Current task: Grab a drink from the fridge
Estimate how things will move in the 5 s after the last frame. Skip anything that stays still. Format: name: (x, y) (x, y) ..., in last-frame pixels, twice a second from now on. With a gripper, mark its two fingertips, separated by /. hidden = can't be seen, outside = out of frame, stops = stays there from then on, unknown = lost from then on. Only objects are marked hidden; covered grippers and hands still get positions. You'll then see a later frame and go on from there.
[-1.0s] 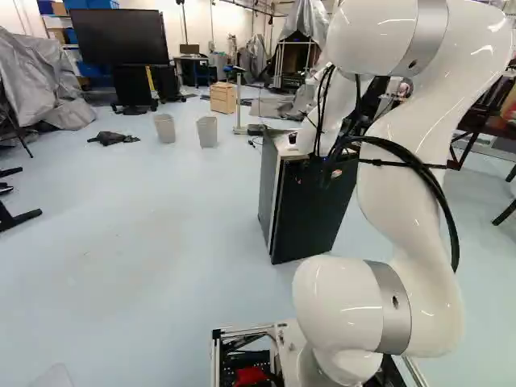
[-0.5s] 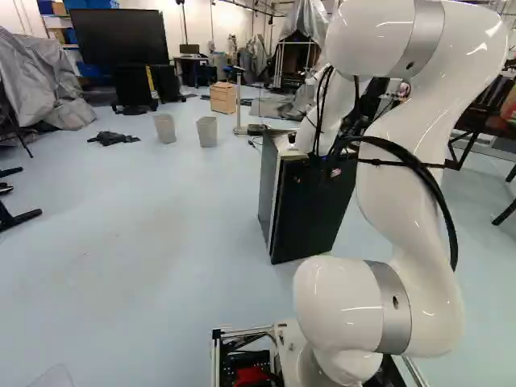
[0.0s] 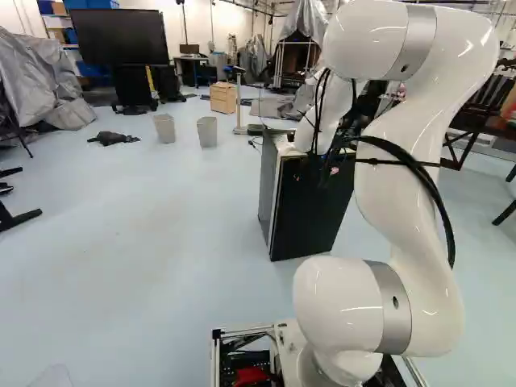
robot's right gripper: (297, 178)/(322, 170) (296, 177)/(321, 169) (299, 182)/(325, 173) (299, 183)/(326, 175) (295, 180)/(323, 172) (289, 169)/(317, 163) (289, 154)/(319, 151) (289, 144)/(319, 143) (289, 142)/(316, 142) (292, 141)/(318, 141) (294, 139)/(313, 140)

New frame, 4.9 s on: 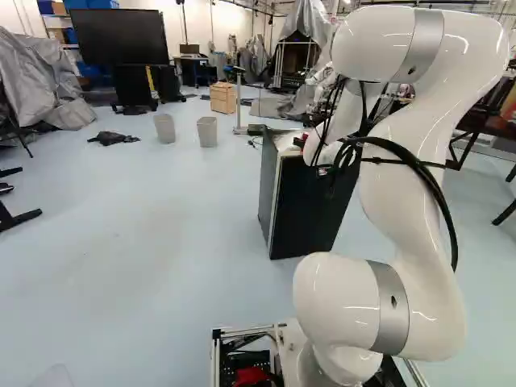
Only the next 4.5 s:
red drink can: (308, 140) (308, 137) (308, 134) (306, 132) (302, 134) (296, 138) (288, 148) (288, 160) (288, 166) (287, 173)
robot's right gripper: (293, 140)/(315, 140) (299, 135)/(309, 135) (300, 128)/(310, 128) (299, 128)/(309, 128) (295, 130)/(305, 130) (288, 135)/(300, 135) (282, 145)/(294, 145) (278, 158)/(291, 158) (276, 168)/(290, 167) (276, 172)/(290, 172)

